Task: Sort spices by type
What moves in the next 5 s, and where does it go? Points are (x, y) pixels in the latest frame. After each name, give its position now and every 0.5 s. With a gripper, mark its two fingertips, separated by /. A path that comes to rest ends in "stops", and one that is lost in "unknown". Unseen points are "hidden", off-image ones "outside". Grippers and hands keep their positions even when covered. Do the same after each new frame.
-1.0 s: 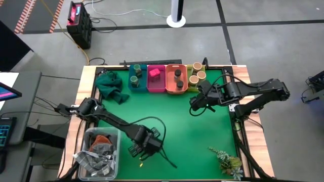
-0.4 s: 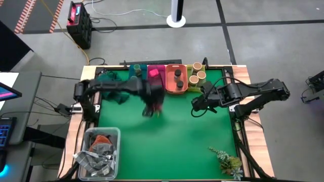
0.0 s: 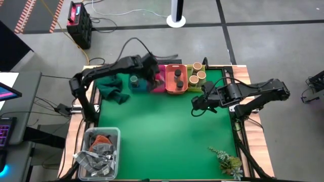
robot's left gripper: (154, 78)/(156, 84) (154, 79)/(156, 85) (153, 78)/(155, 86) (153, 76)/(155, 84) (152, 70)/(156, 78) (148, 75)/(151, 83) (140, 83)/(142, 90) (140, 95)/(141, 100) (137, 95)/(138, 100) (131, 93)/(132, 97) (129, 88)/(131, 90)
robot's right gripper: (193, 99)/(205, 94) (192, 96)/(205, 92) (192, 96)/(205, 92) (193, 96)/(205, 92) (201, 89)/(212, 85) (195, 95)/(202, 93) (195, 96)/(198, 94) (194, 100)/(195, 99) (199, 98)/(198, 97) (208, 92)/(207, 91) (212, 86)/(211, 85)

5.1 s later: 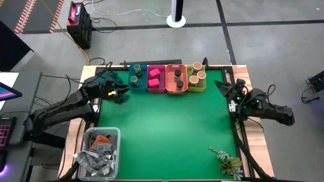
robot's left gripper: (129, 87)/(130, 89) (130, 93)/(131, 95) (127, 88)/(128, 90) (123, 95)/(125, 96) stops
robot's right gripper: (214, 84)/(213, 82) (208, 86)/(208, 86) stops

